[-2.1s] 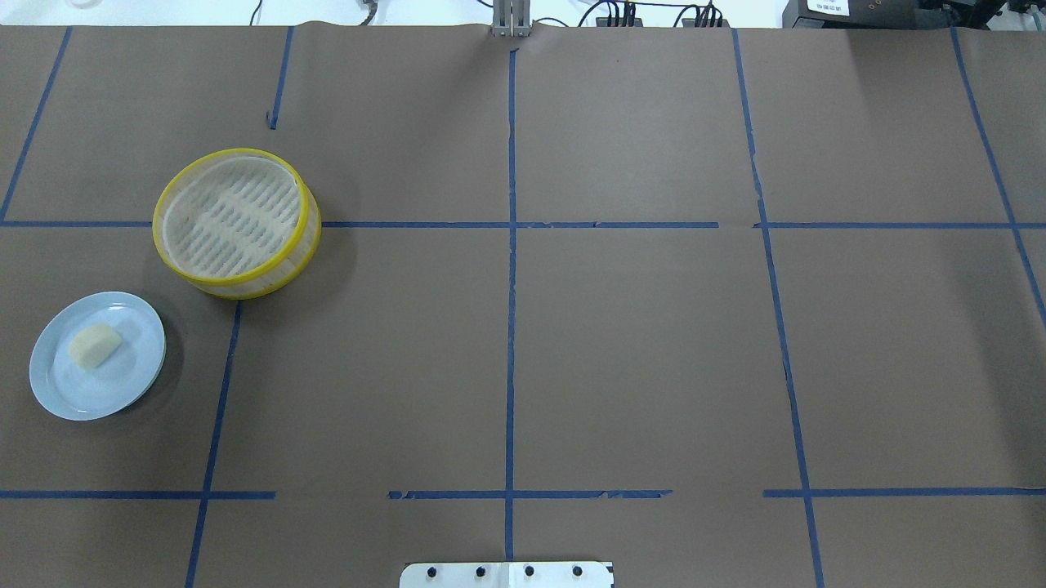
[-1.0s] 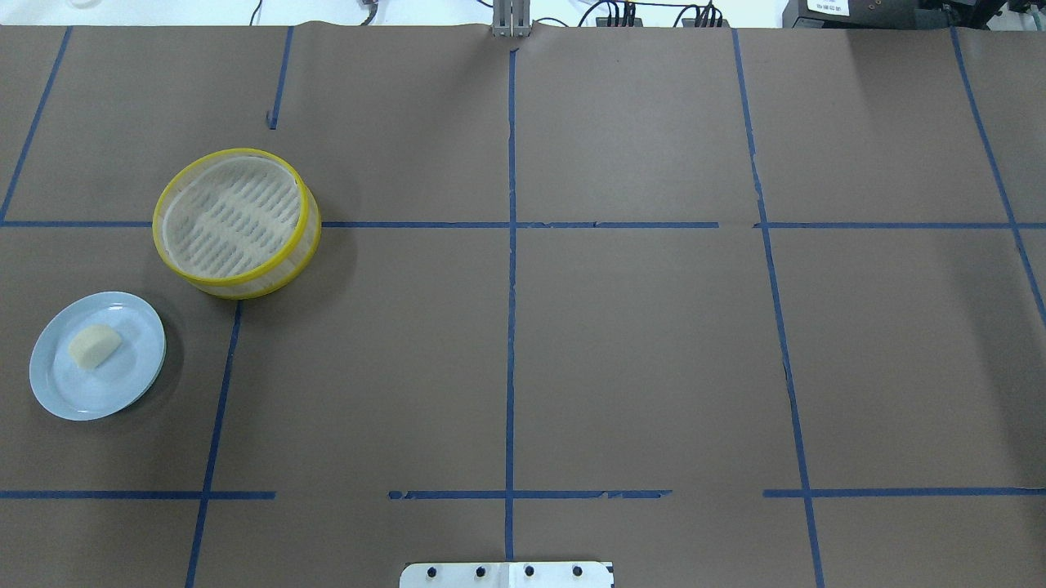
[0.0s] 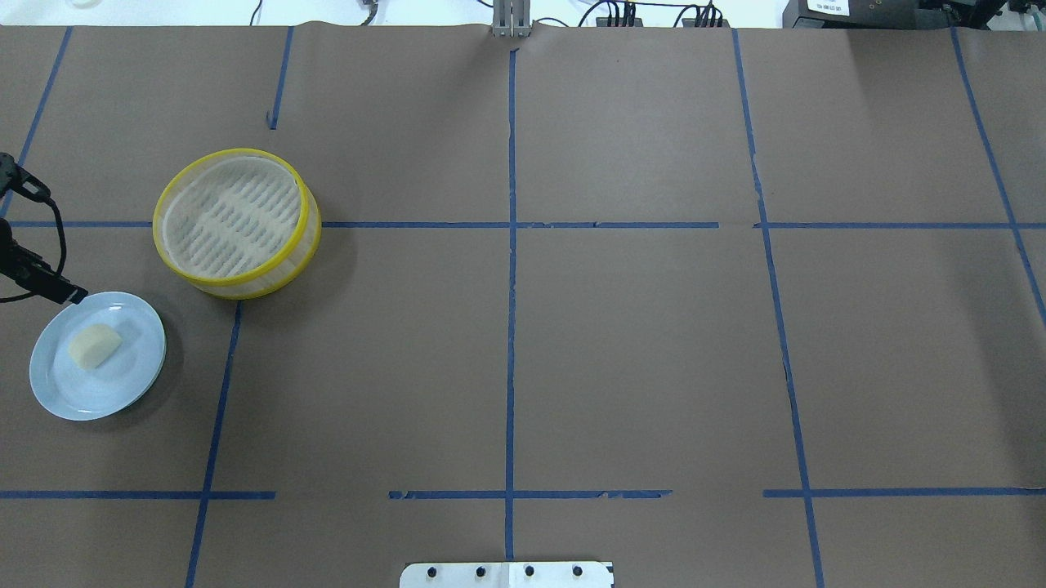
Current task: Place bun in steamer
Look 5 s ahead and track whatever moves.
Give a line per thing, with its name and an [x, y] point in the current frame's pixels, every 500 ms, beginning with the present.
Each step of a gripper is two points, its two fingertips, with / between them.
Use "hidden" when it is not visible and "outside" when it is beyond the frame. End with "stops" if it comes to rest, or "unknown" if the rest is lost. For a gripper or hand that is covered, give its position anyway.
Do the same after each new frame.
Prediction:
white bun: [95, 345] [95, 345] [95, 345] [95, 345] [95, 343] [97, 344] [102, 344] [106, 332] [139, 280] [176, 246] [201, 238]
robot's left gripper: [36, 264]/[77, 296] [62, 306]/[103, 338] [74, 336]/[111, 367] [80, 343]/[112, 371] [90, 339]/[119, 366] [88, 346]/[111, 367] [96, 350]/[107, 361] [106, 338]/[117, 348] [125, 285]/[137, 294] [211, 221]/[226, 224] [222, 227]/[238, 228]

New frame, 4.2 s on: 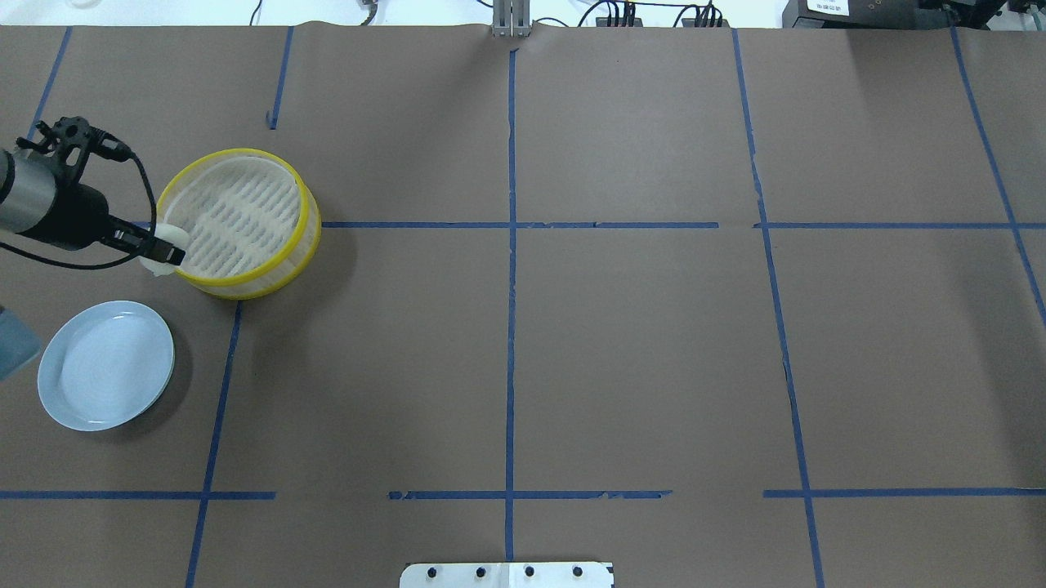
white bun: [163, 250] [188, 242] [213, 235] [234, 229] stops
robot's left gripper: [168, 252]/[181, 257] [219, 220]/[235, 221] [225, 232]/[242, 233] [231, 235]/[250, 236] [225, 231]/[252, 234] [206, 207]/[253, 213] [144, 170]/[204, 176] outside/[40, 189] outside outside outside

